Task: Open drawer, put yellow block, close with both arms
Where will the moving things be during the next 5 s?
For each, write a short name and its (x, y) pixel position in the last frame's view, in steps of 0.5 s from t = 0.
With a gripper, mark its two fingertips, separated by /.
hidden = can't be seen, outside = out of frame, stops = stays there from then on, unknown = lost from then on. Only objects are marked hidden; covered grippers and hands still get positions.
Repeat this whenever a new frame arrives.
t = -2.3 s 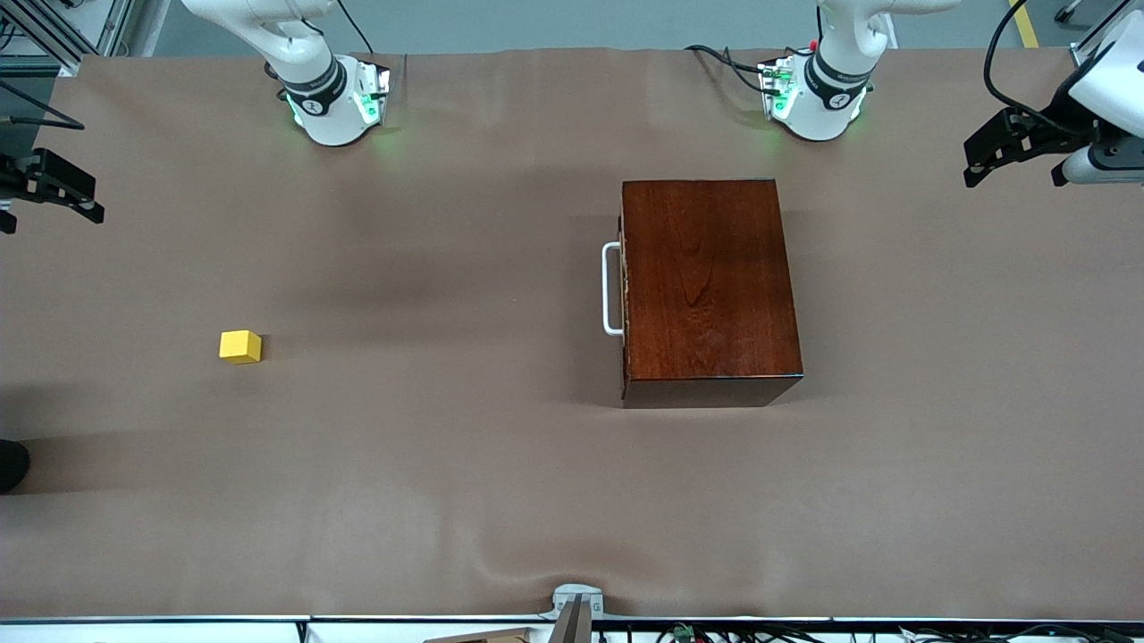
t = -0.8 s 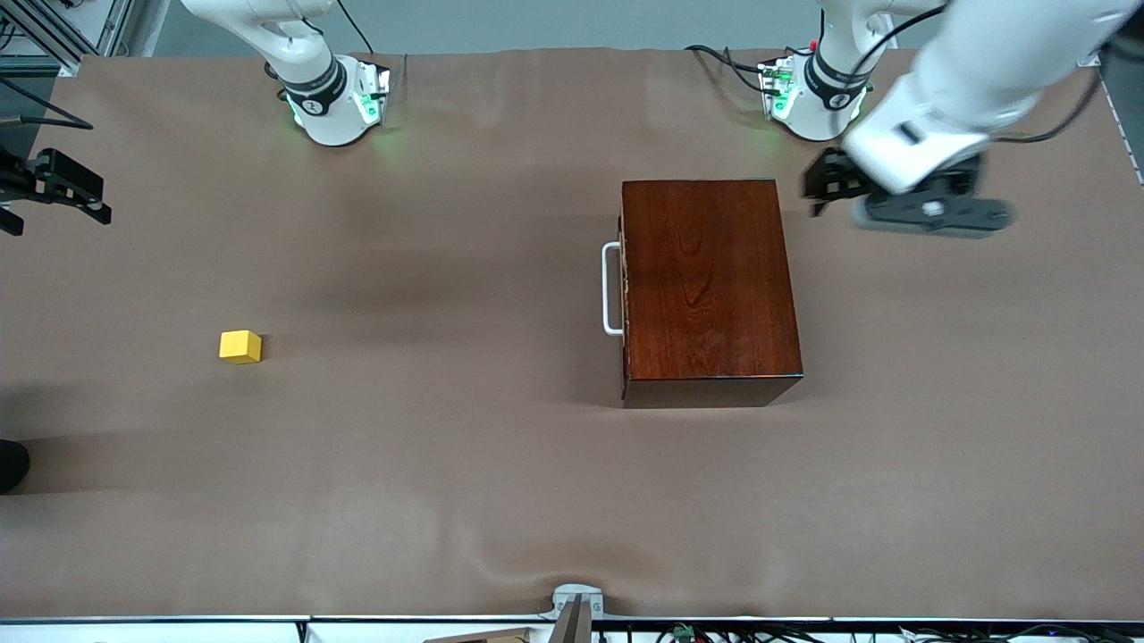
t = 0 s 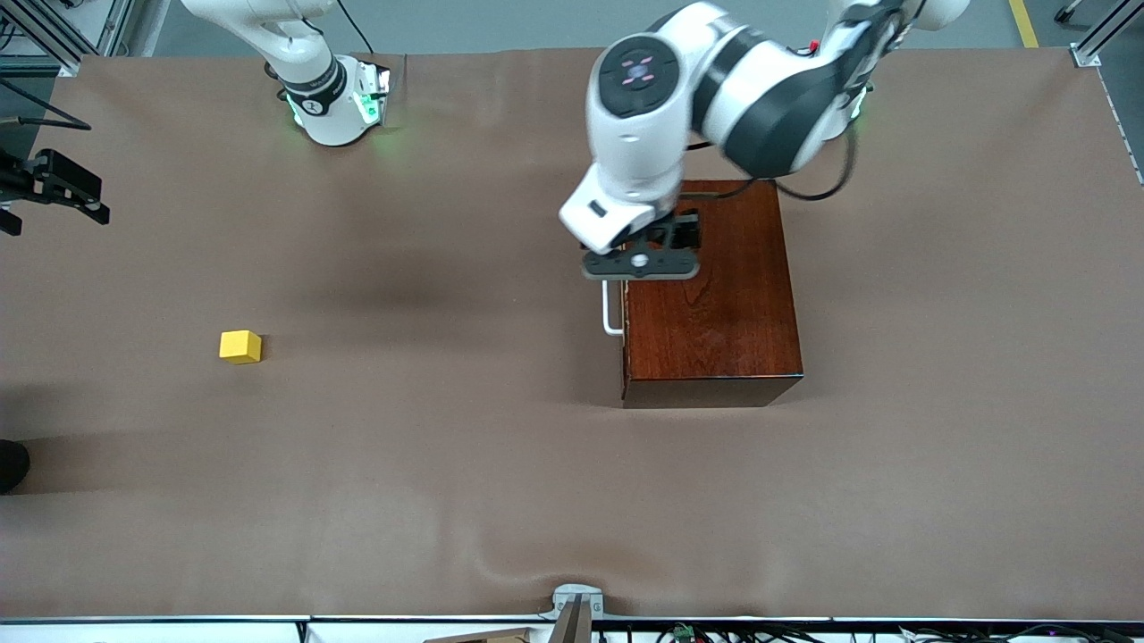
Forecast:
wooden drawer with white handle: (695, 293) (695, 293) (695, 293) (695, 293) (695, 293) (691, 293) (684, 293) (677, 293) (668, 293) (654, 293) (637, 293)
robot's left gripper: (606, 255)/(669, 254) (560, 271)/(614, 265) (543, 281)/(594, 273) (553, 284)/(600, 272) (560, 283)/(607, 272) (563, 284)/(609, 276) (551, 287)/(598, 280) (540, 287)/(588, 281) (529, 291)/(577, 286) (509, 292)/(558, 288) (501, 291)/(551, 287)

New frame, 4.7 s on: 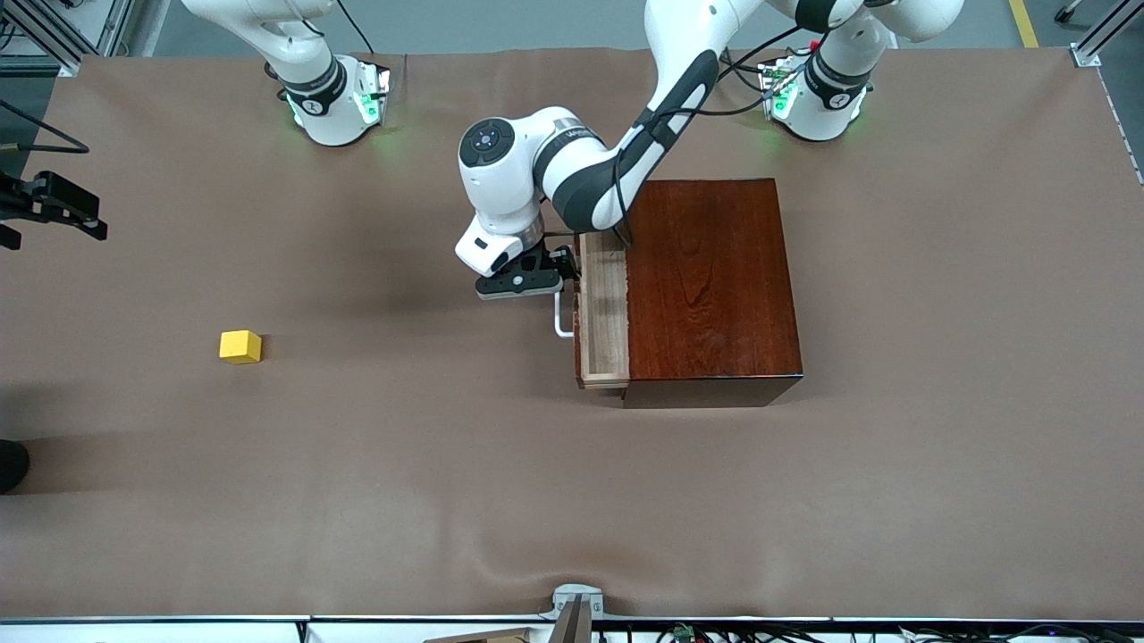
wooden drawer with white handle: (649, 293) (629, 293) (620, 293) stops
robot's left gripper: (509, 293)/(558, 288) (489, 287)/(539, 283) (480, 284)/(530, 282) (474, 286)/(525, 283) (492, 272)/(552, 263) (685, 258)/(757, 240) (887, 233)/(970, 227) (995, 187)/(1082, 184) (997, 183)/(1085, 184) (987, 185)/(1074, 187) (987, 185)/(1074, 186)
robot's right gripper: (22, 242)/(103, 233) (21, 242)/(102, 233) (29, 254)/(108, 246) (45, 277)/(117, 271) (54, 304)/(122, 300) (95, 335)/(156, 332) (134, 350)/(189, 347) (173, 351)/(224, 348) (200, 353)/(248, 350) (221, 354)/(253, 351) (221, 354)/(249, 352)

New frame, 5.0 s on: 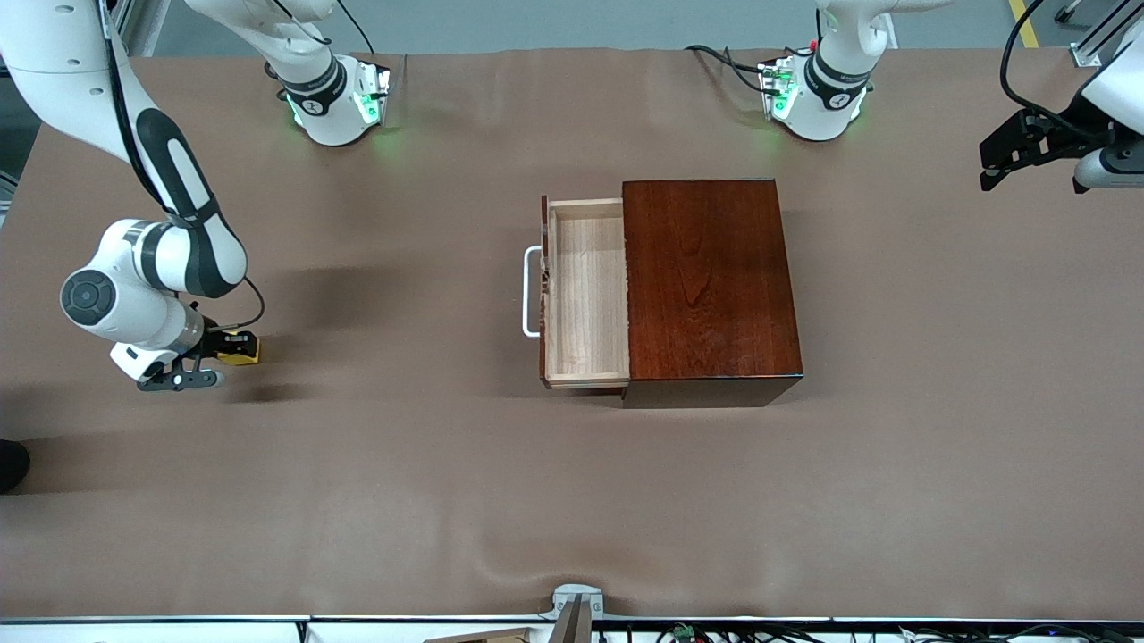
yellow block: (240, 348) (221, 342) (232, 339) (266, 333) (329, 323) (412, 298) (494, 275) (557, 263) (574, 263) (588, 269) (584, 275)
robot's right gripper: (221, 354)/(249, 352) (201, 349)/(231, 346) (208, 346)/(237, 344) (249, 338)/(279, 342) (313, 326)/(342, 337) (400, 300)/(427, 318) (471, 273)/(494, 296) (538, 262)/(555, 287) (558, 260)/(571, 288) (576, 263)/(586, 290) (574, 266)/(583, 293)

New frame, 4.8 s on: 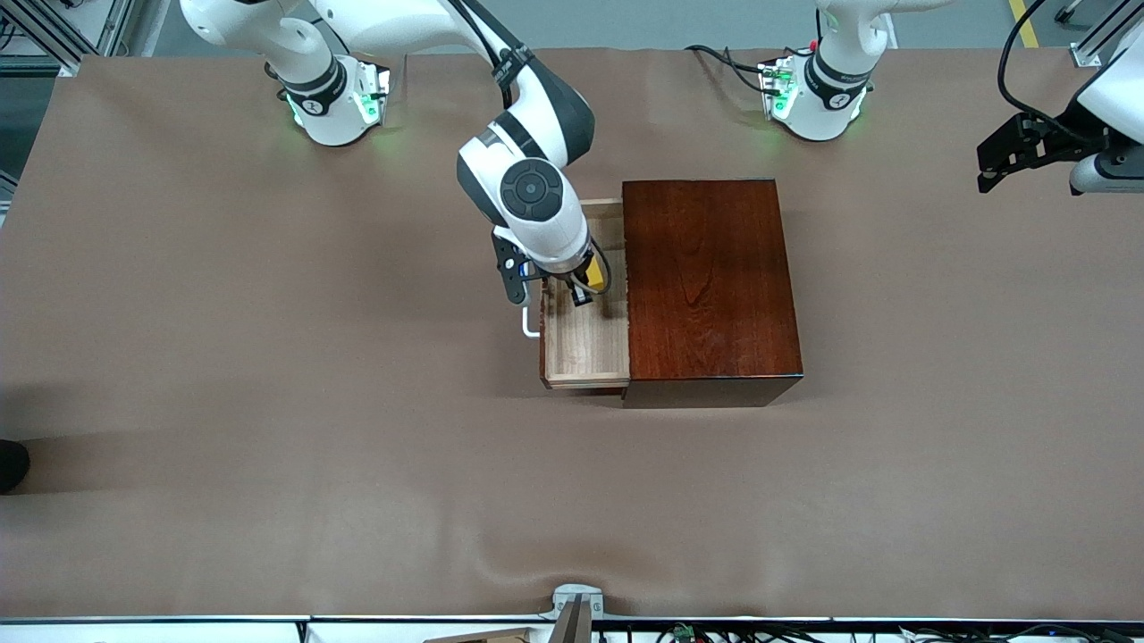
robot's left gripper: (985, 187)/(1071, 188) (983, 186)/(1069, 188) (982, 186)/(1068, 188) (981, 186)/(1067, 188) (981, 186)/(1067, 188) (982, 186)/(1068, 188) (964, 188)/(1048, 192) (738, 212)/(811, 206) (549, 267)/(605, 245) (475, 300)/(517, 271) (476, 321)/(509, 289)
robot's right gripper: (575, 265)/(583, 293) (572, 263)/(583, 298) (558, 251)/(573, 302) (483, 262)/(505, 317) (391, 285)/(421, 339) (297, 289)/(337, 336) (189, 280)/(244, 314) (91, 265)/(161, 278) (36, 239)/(111, 239) (45, 229)/(119, 228) outside/(74, 215)

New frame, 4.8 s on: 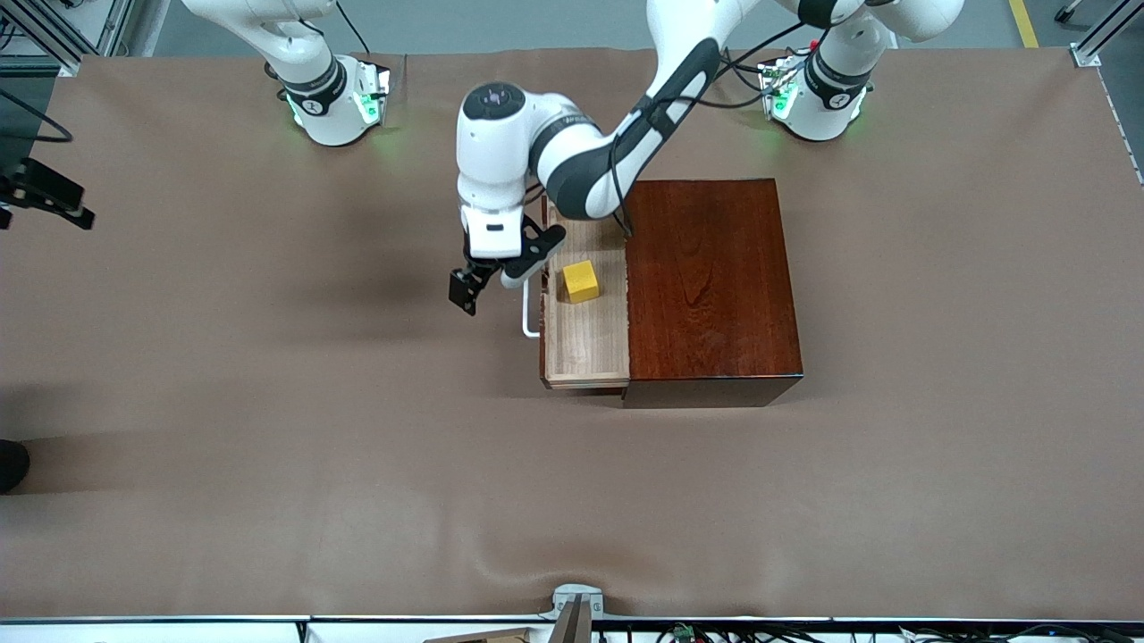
yellow block: (579, 280) (588, 280) (597, 280) (602, 280) hidden hidden hidden hidden hidden hidden hidden
wooden drawer with white handle: (617, 293) (626, 293) (636, 293) (651, 293) (672, 293) (686, 293) stops
robot's left gripper: (469, 310)/(504, 280) (484, 323)/(515, 290) (513, 326)/(541, 288) (558, 333)/(581, 290) (575, 333)/(597, 289) (585, 334)/(607, 289) (594, 335)/(615, 289) (598, 334)/(620, 288) (585, 327)/(617, 282) (692, 282)/(747, 241) (836, 276)/(905, 245)
robot's right gripper: (14, 223)/(91, 223) outside/(75, 217) outside/(79, 213) stops

